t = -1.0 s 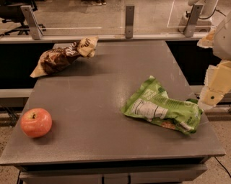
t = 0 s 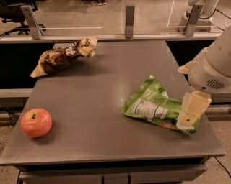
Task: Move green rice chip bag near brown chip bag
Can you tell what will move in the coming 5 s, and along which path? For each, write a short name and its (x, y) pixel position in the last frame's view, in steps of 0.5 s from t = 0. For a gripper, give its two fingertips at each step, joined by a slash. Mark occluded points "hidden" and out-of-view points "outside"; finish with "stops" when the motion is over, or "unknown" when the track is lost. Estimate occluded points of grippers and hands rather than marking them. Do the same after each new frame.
green rice chip bag: (161, 107) (161, 107) (160, 106) (158, 99) (155, 83) (153, 71) (153, 63) (147, 53) (129, 37) (116, 33) (108, 39)
robot gripper: (182, 128)/(179, 70) (174, 134)/(171, 83) (171, 124)/(169, 92) (168, 109)/(167, 92) (166, 91)/(165, 76) (164, 76)/(164, 63) (165, 69)/(164, 55) (160, 59)/(159, 45) (141, 42)/(141, 29) (127, 37)/(126, 26) (119, 43)/(118, 32)

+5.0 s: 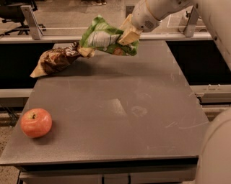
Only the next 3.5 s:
green rice chip bag: (108, 39) (104, 48) (102, 51) (102, 52) (102, 55) (105, 57) stops
robot gripper: (119, 43)/(118, 32) (113, 49)/(112, 39) (111, 52)/(110, 42) (111, 55)/(109, 42) (112, 60)/(108, 43) (118, 66)/(112, 33) (131, 68)/(129, 30) (147, 70)/(152, 31)

